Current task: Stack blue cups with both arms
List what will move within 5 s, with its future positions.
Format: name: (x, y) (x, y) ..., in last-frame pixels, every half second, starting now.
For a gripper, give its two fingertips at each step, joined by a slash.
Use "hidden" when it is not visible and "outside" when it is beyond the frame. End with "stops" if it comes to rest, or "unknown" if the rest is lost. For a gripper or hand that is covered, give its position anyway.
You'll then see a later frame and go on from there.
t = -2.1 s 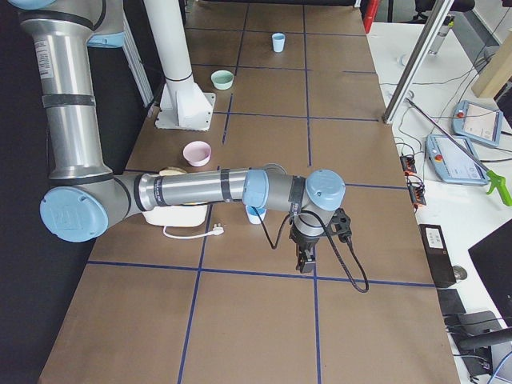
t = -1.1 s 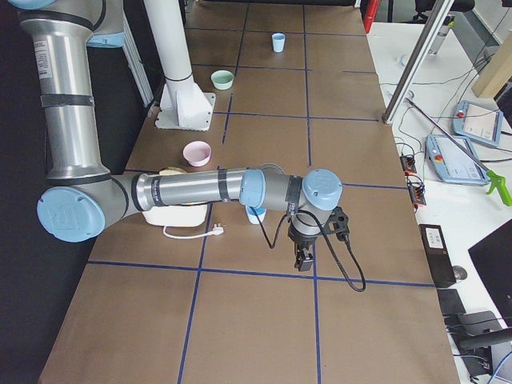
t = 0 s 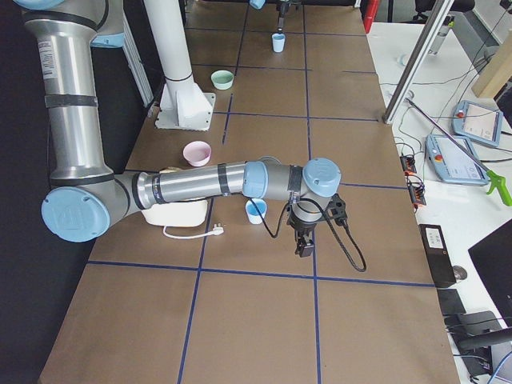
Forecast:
light blue cup: (278, 42) (278, 42) (281, 45) (290, 53) (284, 78) (278, 93) (273, 106) stops
right gripper: (306, 257)/(302, 253) (304, 257)/(300, 253) (304, 256)/(300, 252) (305, 255)/(301, 251) (306, 252)/(302, 248) (303, 248)/(299, 244) (301, 243)/(297, 238) (297, 231)/(294, 226) (288, 226)/(287, 221) (276, 226)/(276, 220) (264, 226)/(266, 219)
left gripper: (280, 34)/(280, 30) (278, 36)/(278, 33) (280, 40)/(280, 37) (289, 46)/(289, 44) (284, 72)/(284, 70) (278, 87)/(278, 84) (272, 101)/(272, 98) (279, 98)/(278, 94) (285, 89)/(283, 85) (293, 78)/(289, 74) (299, 67)/(294, 64)

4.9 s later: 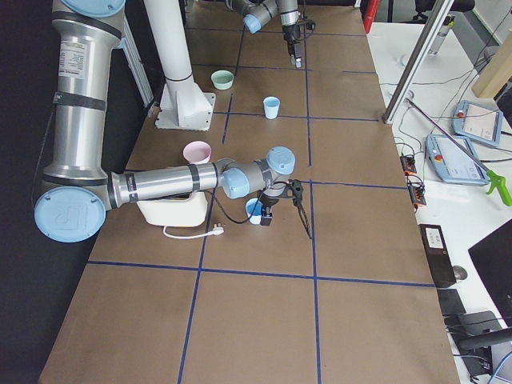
light blue cup: (256, 211) (256, 211) (261, 196) (268, 170) (276, 144) (278, 114) (275, 90) (275, 90) (273, 95) (272, 101) (271, 106)
right gripper: (265, 226)/(266, 219) (259, 230)/(261, 222) (261, 213)/(264, 206) (269, 183)/(273, 177) (278, 153)/(282, 148) (280, 119)/(284, 116) (276, 94)/(281, 92) (275, 94)/(280, 91) (275, 97)/(279, 94) (274, 102)/(278, 99) (282, 121)/(286, 118)
left gripper: (299, 67)/(294, 64) (299, 67)/(294, 63) (300, 65)/(294, 62) (300, 63)/(294, 60) (301, 61)/(295, 59) (304, 58)/(298, 56) (307, 56)/(302, 53) (308, 55)/(302, 53) (308, 55)/(302, 53) (308, 55)/(302, 52) (308, 44)/(304, 42)

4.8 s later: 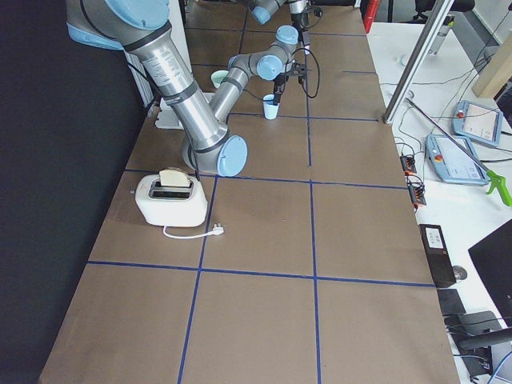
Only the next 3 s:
right gripper: (274, 105)/(278, 102) (296, 148)/(299, 143) (300, 195)/(301, 190) (291, 246)/(291, 241) (291, 256)/(291, 250) (292, 259)/(292, 253) (291, 260)/(291, 254)
left gripper: (308, 54)/(302, 52) (309, 28)/(307, 25) outside outside outside outside outside

